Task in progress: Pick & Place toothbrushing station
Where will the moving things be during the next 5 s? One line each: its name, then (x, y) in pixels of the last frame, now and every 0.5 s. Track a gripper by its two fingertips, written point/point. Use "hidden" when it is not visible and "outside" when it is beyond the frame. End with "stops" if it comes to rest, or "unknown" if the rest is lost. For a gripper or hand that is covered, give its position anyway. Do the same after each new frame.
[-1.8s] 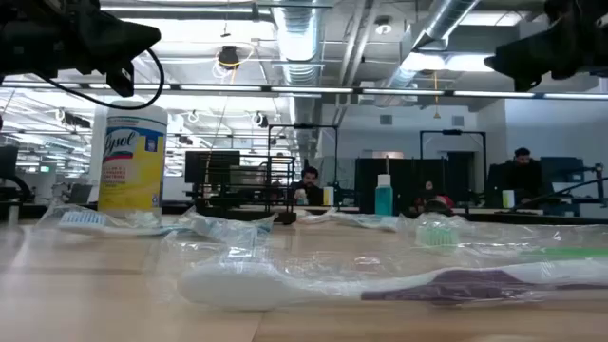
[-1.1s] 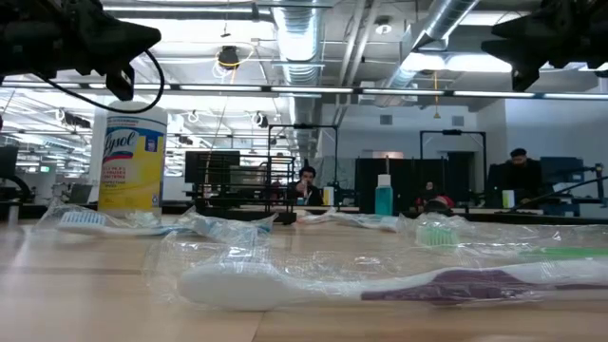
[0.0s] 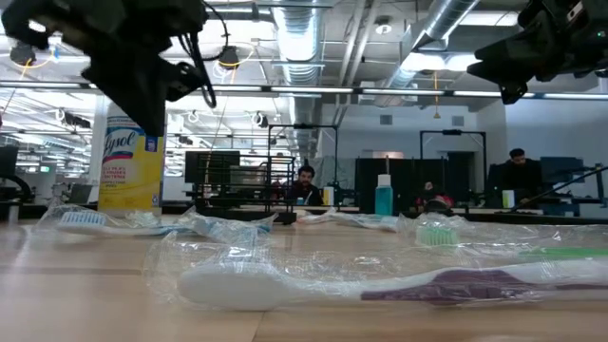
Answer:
wrapped toothbrush with green bristles: (142, 221) (142, 221) (142, 221) (142, 221) (143, 221) (144, 221) (151, 222) (163, 217) (192, 155) (215, 96) (221, 85)
wrapped blue and white toothbrush: (224, 230) (224, 230) (224, 230) (224, 230) (225, 230) (225, 230) (229, 230) (237, 230) stops
wrapped toothbrush with blue bristles: (163, 227) (163, 227) (163, 227) (164, 227) (165, 227) (166, 228) (178, 228) (194, 228) stops
robot's left gripper: (159, 141)/(159, 141) (154, 191)/(154, 191) (154, 201)/(147, 203) (166, 198)/(147, 205) (152, 219)/(131, 226) (155, 225)/(133, 233) (155, 227)/(146, 231) (159, 225)/(159, 225) (206, 140)/(206, 140) (228, 79)/(228, 79) (229, 56)/(229, 56)

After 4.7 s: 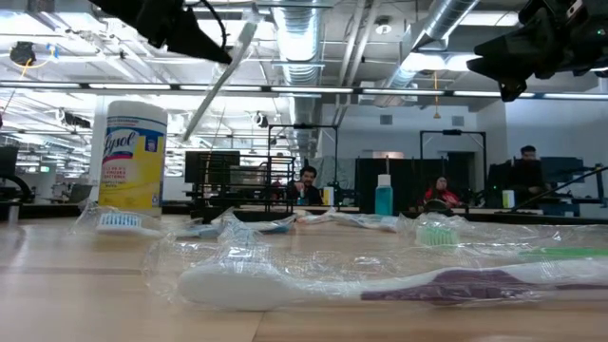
wrapped toothbrush with green bristles: (220, 80) (221, 89) (222, 99) (224, 108) (214, 118) (216, 124) (214, 143) (214, 159) (218, 158) stops
robot's left gripper: (233, 61)/(233, 61) (225, 55)/(225, 55) (222, 67)/(222, 67) (231, 88)/(231, 88) (216, 96)/(216, 96) (217, 115)/(217, 115) (218, 138)/(218, 138) (218, 138)/(219, 138) (216, 138)/(221, 137) (215, 137)/(222, 136) (215, 106)/(221, 102)

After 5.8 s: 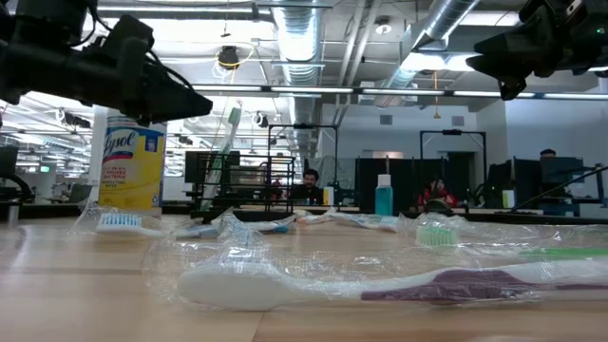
wrapped blue and white toothbrush: (238, 232) (238, 232) (238, 232) (238, 232) (238, 232) (238, 232) (238, 232) (239, 232) (240, 232) (246, 229) (255, 205)
robot's left gripper: (211, 110)/(213, 106) (217, 82)/(213, 76) (242, 75)/(235, 70) (310, 57)/(297, 54) (289, 123)/(265, 122) (251, 176)/(223, 180) (257, 190)/(230, 197) (257, 211)/(230, 219) (255, 238)/(229, 247) (243, 242)/(243, 242) (270, 226)/(270, 226)

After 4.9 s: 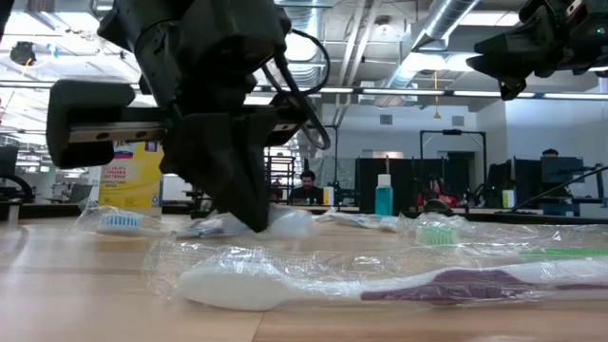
wrapped blue and white toothbrush: (253, 224) (265, 129) (250, 85) (228, 53) (221, 55) (219, 65) (220, 73) (224, 91) (226, 102) (224, 111) (215, 119)
robot's left gripper: (263, 230)/(263, 230) (293, 119)/(293, 119) (270, 13)/(270, 13) (250, 14)/(250, 14) (233, 17)/(233, 17) (227, 37)/(227, 37) (228, 44)/(228, 44) (234, 64)/(234, 64) (238, 82)/(238, 82) (237, 84)/(237, 84) (219, 92)/(219, 92)

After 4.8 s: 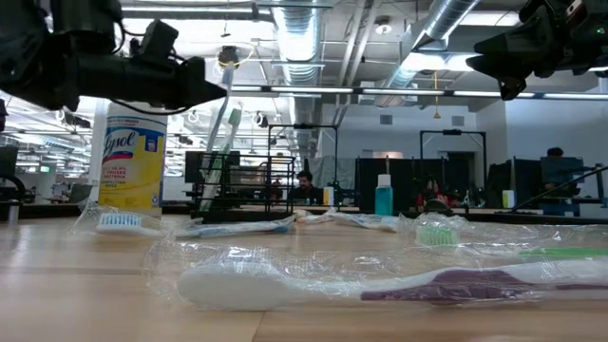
wrapped blue and white toothbrush: (219, 117) (211, 122) (210, 134) (209, 147) (208, 157) (208, 157) (207, 158) (208, 161) stops
robot's left gripper: (226, 93)/(226, 93) (216, 96)/(216, 96) (209, 106)/(209, 106) (209, 128)/(209, 128) (214, 133)/(214, 133) (213, 132)/(213, 132) (209, 132)/(213, 131) (206, 131)/(213, 130) (204, 120)/(212, 117) (201, 67)/(205, 60) (224, 24)/(225, 15)
robot's right gripper: (473, 51)/(465, 63) (473, 51)/(465, 63) (473, 51)/(465, 63) (473, 51)/(465, 63) (473, 51)/(465, 63) (473, 51)/(465, 63) (473, 51)/(465, 63) (473, 51)/(465, 63) (473, 52)/(465, 64) (469, 56)/(463, 68) (437, 97)/(437, 101)

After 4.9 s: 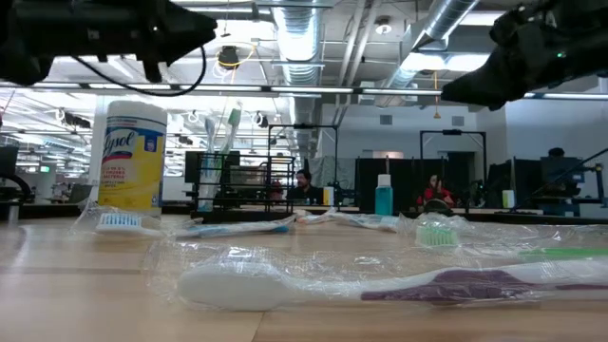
robot's left gripper: (217, 31)/(219, 23) (237, 12)/(238, 3) (237, 12)/(238, 2) (237, 14)/(238, 5) (238, 16)/(239, 7) (235, 10)/(235, 0) stops
robot's right gripper: (441, 92)/(440, 97) (424, 120)/(425, 122) (404, 139)/(407, 141) (388, 154)/(390, 155) (391, 156)/(392, 156) (401, 178)/(403, 176) (391, 191)/(394, 188) (392, 197)/(395, 193) (386, 217)/(388, 212) (381, 213)/(383, 208) (379, 209)/(379, 207)

